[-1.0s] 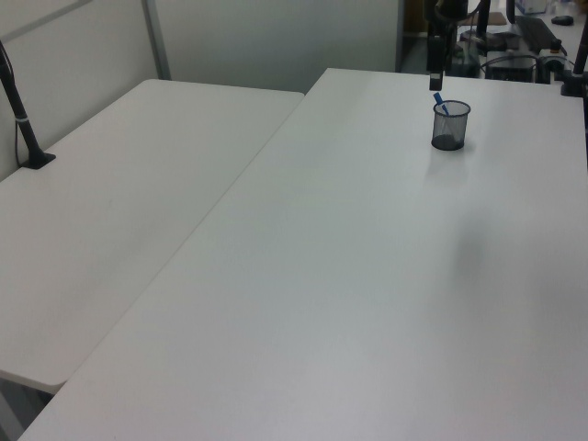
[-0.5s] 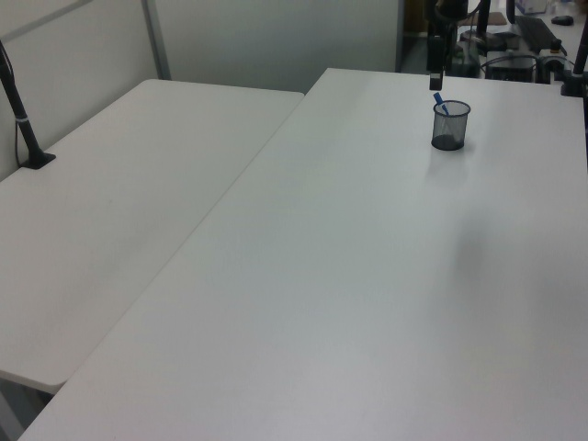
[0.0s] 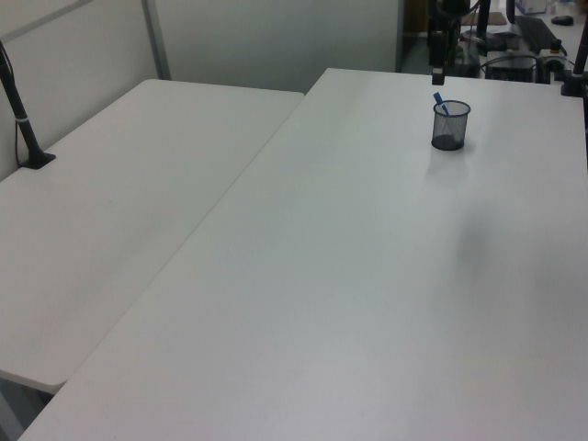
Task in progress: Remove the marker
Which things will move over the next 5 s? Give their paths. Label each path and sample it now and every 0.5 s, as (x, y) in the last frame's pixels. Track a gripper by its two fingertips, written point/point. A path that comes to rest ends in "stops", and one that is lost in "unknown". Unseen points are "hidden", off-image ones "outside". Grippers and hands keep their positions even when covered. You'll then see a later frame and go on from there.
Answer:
blue and white marker: (447, 118) (447, 118) (447, 118) (447, 118) (447, 118) (449, 114) (449, 99) (447, 86) (451, 116) (455, 153) (451, 169)
gripper: (448, 65)/(439, 84) (442, 63)/(430, 80) (441, 70)/(429, 87) (442, 84)/(431, 99) (437, 98)/(431, 106) (436, 100)/(434, 103) (433, 80)/(431, 84) (431, 59)/(429, 62) (433, 95)/(432, 98) (436, 141)/(435, 144) (425, 137)/(419, 150)

